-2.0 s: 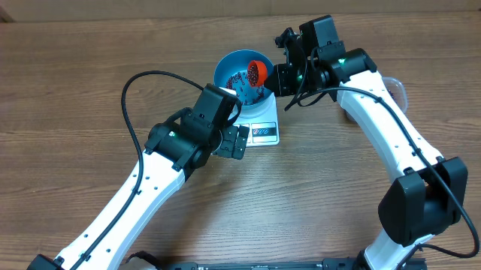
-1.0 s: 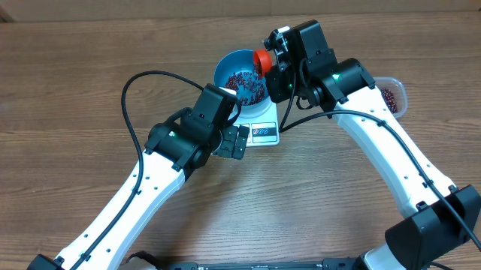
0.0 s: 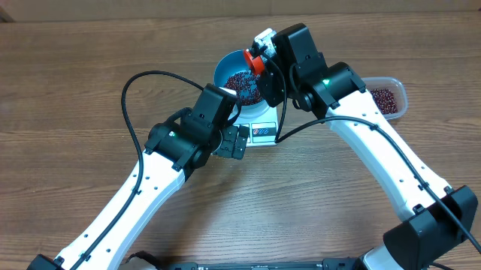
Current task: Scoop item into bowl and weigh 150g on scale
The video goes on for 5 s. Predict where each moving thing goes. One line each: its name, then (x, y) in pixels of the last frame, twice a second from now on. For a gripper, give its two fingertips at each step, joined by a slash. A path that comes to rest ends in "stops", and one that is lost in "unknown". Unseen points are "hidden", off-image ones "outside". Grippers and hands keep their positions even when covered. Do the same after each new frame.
red measuring scoop: (255, 62) (249, 65) (249, 69) (275, 57) (323, 51) (408, 59) hidden hidden hidden hidden (366, 101)
robot's right gripper: (266, 78)/(266, 78) (262, 80)/(262, 80) (263, 84)/(263, 84) (266, 78)/(266, 78) (342, 59)/(342, 59) (404, 88)/(404, 88) (384, 103)/(384, 103) (376, 108)/(376, 108) (362, 110)/(362, 110) (369, 108)/(369, 108) (364, 111)/(364, 111)

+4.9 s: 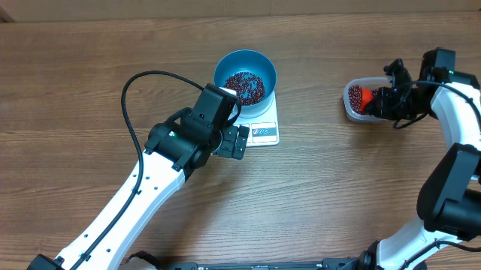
red measuring scoop: (366, 100) (366, 101) (365, 101) (366, 102) (367, 102) (371, 102) (377, 99) (380, 94) (371, 87) (341, 76) (298, 56)
robot's right gripper: (366, 110)/(366, 110) (368, 111)/(368, 111) (366, 112)/(366, 112) (368, 113)/(368, 113) (374, 113)/(374, 113) (380, 113)/(380, 113) (390, 113)/(390, 113) (389, 111)/(389, 111) (389, 103)/(389, 103) (354, 95)/(354, 95) (314, 72)/(314, 72)

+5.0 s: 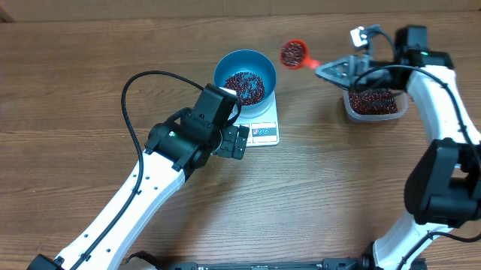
red measuring scoop: (298, 56) (258, 70) (258, 66) (259, 66) (258, 65) (257, 63) (257, 62) (252, 65) hidden (270, 63) hidden
robot's right gripper: (314, 72)/(314, 72) (274, 81)/(274, 81) (269, 76)/(269, 76) (268, 79)/(268, 79) (270, 79)/(270, 79) (265, 81)/(265, 81) (267, 81)/(267, 81) (266, 84)/(266, 84) (262, 84)/(262, 84) (266, 82)/(266, 82) (338, 67)/(338, 67)

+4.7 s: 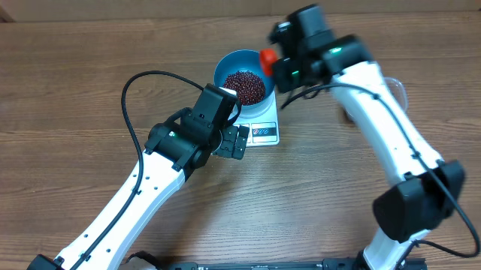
red measuring scoop: (270, 63) hidden hidden hidden hidden hidden hidden hidden hidden (365, 100) (364, 102)
robot's right gripper: (281, 76)/(281, 76) (377, 75)/(377, 75) (391, 104)/(391, 104) (389, 106)/(389, 106) (394, 106)/(394, 106) (389, 113)/(389, 113) (371, 114)/(371, 114) (360, 109)/(360, 109) (362, 111)/(362, 111) (365, 113)/(365, 113) (365, 114)/(365, 114)

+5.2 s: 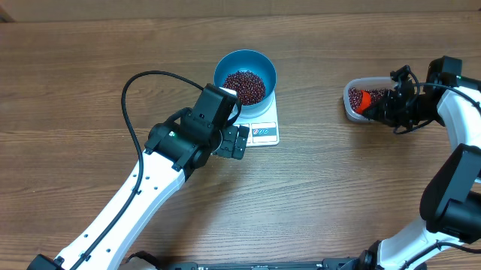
red measuring scoop: (364, 102) (365, 103) (368, 103) (374, 102) (373, 97) (356, 85) (312, 73) (281, 72) (262, 71) (264, 69) (265, 67)
robot's right gripper: (364, 115)/(364, 115) (369, 116)/(369, 116) (377, 116)/(377, 117) (384, 115)/(384, 115) (383, 113)/(383, 113) (365, 103)/(365, 103) (328, 84)/(328, 84) (285, 78)/(285, 78) (277, 84)/(277, 84) (272, 80)/(272, 80) (275, 80)/(275, 80)

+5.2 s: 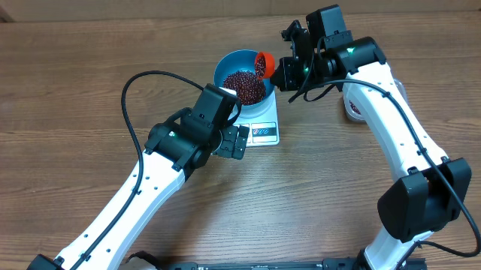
red measuring scoop: (266, 67) (261, 67) (259, 67) (259, 71) (260, 72) (261, 71) (259, 70) (258, 69) (261, 67) (256, 69) (256, 68)
robot's right gripper: (275, 80)/(275, 80) (269, 82)/(269, 82) (269, 82)/(269, 82) (270, 86)/(270, 86) (271, 87)/(271, 87) (271, 87)/(271, 87) (270, 88)/(270, 88) (269, 85)/(269, 85) (271, 83)/(271, 83) (266, 87)/(266, 87) (266, 85)/(266, 85)

